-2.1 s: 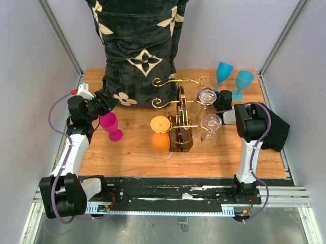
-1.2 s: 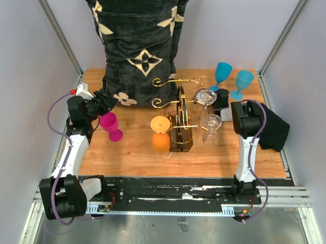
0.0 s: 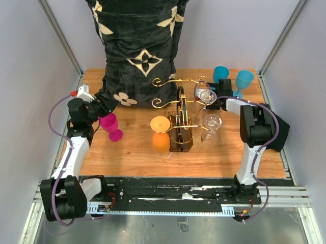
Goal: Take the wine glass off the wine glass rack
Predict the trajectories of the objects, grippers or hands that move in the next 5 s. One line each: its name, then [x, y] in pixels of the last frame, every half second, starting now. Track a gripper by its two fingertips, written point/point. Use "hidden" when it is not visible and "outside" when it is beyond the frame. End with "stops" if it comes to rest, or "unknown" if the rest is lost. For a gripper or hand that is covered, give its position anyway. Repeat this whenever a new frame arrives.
robot's left gripper: [114, 103]/[118, 101] [114, 108]/[118, 105] [115, 100]/[119, 98] [136, 92]/[139, 91] [145, 104]/[149, 104] [151, 116]/[154, 116] [153, 118]/[156, 119] [153, 116]/[156, 116] [156, 119]/[157, 118] [157, 120]/[158, 120] [158, 122]/[159, 122]
robot's right gripper: [212, 104]/[215, 89] [212, 113]/[217, 99] [216, 130]/[227, 120] [231, 125]/[249, 122] [247, 102]/[268, 107] [240, 97]/[261, 102] [238, 98]/[259, 103] stops

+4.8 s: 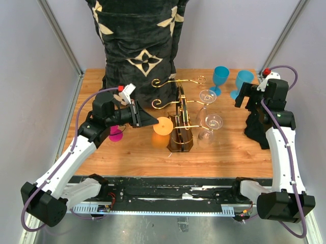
orange plastic wine glass: [161, 134] [159, 130] [155, 130] [163, 134] [170, 120] [150, 111] [121, 100] [95, 97] [88, 102] [93, 104] [95, 110]
robot's left gripper: [157, 121]/[158, 121] [158, 121]/[158, 121] [153, 121]/[153, 121] [158, 125]/[158, 125] [165, 110]/[166, 110] [150, 104]/[150, 104] [122, 86]/[123, 86] [102, 91]/[102, 91] [109, 98]/[109, 98] [116, 101]/[116, 101] [117, 109]/[117, 109]
robot's right gripper: [237, 99]/[257, 103] [237, 99]/[257, 103] [237, 99]/[257, 103] [237, 100]/[257, 104] [237, 100]/[257, 104] [237, 100]/[257, 104] [234, 95]/[254, 98] [232, 96]/[251, 98] [230, 97]/[249, 100] stops

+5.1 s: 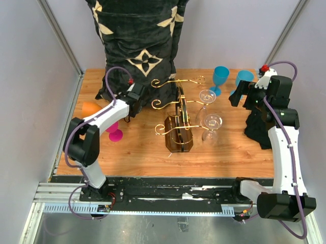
orange plastic wine glass: [96, 110] [97, 114] [98, 116] [103, 117] [107, 116] [111, 115] stops
robot's left gripper: [117, 109]/[117, 110] [116, 114]/[116, 114] [119, 121]/[119, 121] [120, 125]/[121, 125] [121, 127]/[121, 127] [119, 123]/[123, 128] [118, 118]/[125, 127] [121, 116]/[130, 126] [127, 115]/[140, 122] [135, 119]/[149, 123] [135, 113]/[151, 117]

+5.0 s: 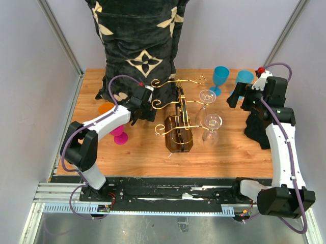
clear champagne flute: [204, 110] [204, 110] [204, 110] [204, 110] [204, 110] [210, 105] [213, 104] [202, 103] [200, 85] [178, 80] [165, 82]
robot's left gripper: [135, 113]/[151, 117] [122, 98]/[140, 99] [114, 80]/[134, 80] [113, 79]/[133, 79] [114, 79]/[133, 79] [114, 80]/[134, 80] [114, 80]/[134, 80] [117, 81]/[137, 80] [120, 79]/[140, 78] [136, 67]/[153, 66] [148, 67]/[161, 65]
robot's right gripper: [228, 100]/[246, 102] [226, 99]/[245, 101] [221, 97]/[236, 99] [216, 92]/[227, 94] [207, 94]/[213, 95] [208, 93]/[208, 93] [210, 94]/[210, 94] [201, 92]/[201, 92] [202, 74]/[203, 74] [174, 105]/[174, 104] [163, 112]/[163, 111]

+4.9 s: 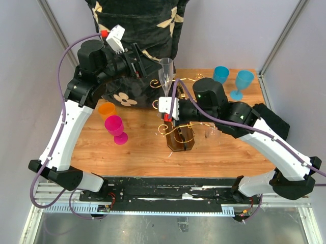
clear champagne flute: [166, 82] [160, 83] [157, 87] [158, 88] [160, 86] [161, 83] [158, 84] [135, 90] [131, 99] [134, 108] [135, 111]
robot's left gripper: [148, 66]/[161, 65] [150, 68]/[164, 64] [153, 67]/[163, 63] [154, 67]/[163, 64] [156, 70]/[164, 66] [157, 71]/[164, 68] [155, 71]/[162, 68] [122, 66]/[133, 66] [122, 89]/[133, 89] [128, 94]/[140, 95] [126, 101]/[137, 102]
robot's right gripper: [163, 112]/[163, 111] [160, 115]/[160, 114] [158, 119]/[158, 118] [164, 120]/[163, 119] [167, 120]/[167, 119] [166, 118]/[166, 117] [171, 122]/[170, 98] [194, 97]/[209, 74] [217, 85]/[241, 76] [219, 89]/[241, 84] [218, 90]/[241, 86]

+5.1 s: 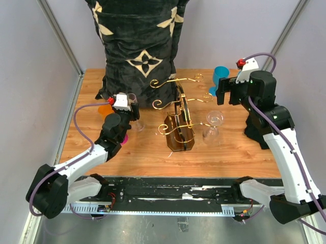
clear wine glass: [212, 129] [210, 129] [211, 129] [209, 129] [215, 126] [217, 122] [211, 121] [213, 110] [209, 95] [184, 88] [170, 88]
robot's left gripper: [126, 101]/[137, 102] [126, 100]/[137, 101] [123, 101]/[139, 102] [120, 100]/[138, 100] [119, 96]/[137, 95] [117, 92]/[136, 91] [118, 89]/[137, 89] [119, 88]/[138, 88] [122, 70]/[141, 71] [144, 57]/[163, 61] [151, 66]/[168, 69]
robot's right gripper: [217, 92]/[239, 88] [219, 109]/[237, 110] [216, 117]/[226, 119] [215, 116]/[221, 117] [219, 114]/[219, 114] [220, 117]/[221, 117] [213, 119]/[213, 119] [218, 101]/[218, 102] [218, 94]/[218, 93] [171, 121]/[171, 120] [166, 117]/[165, 117]

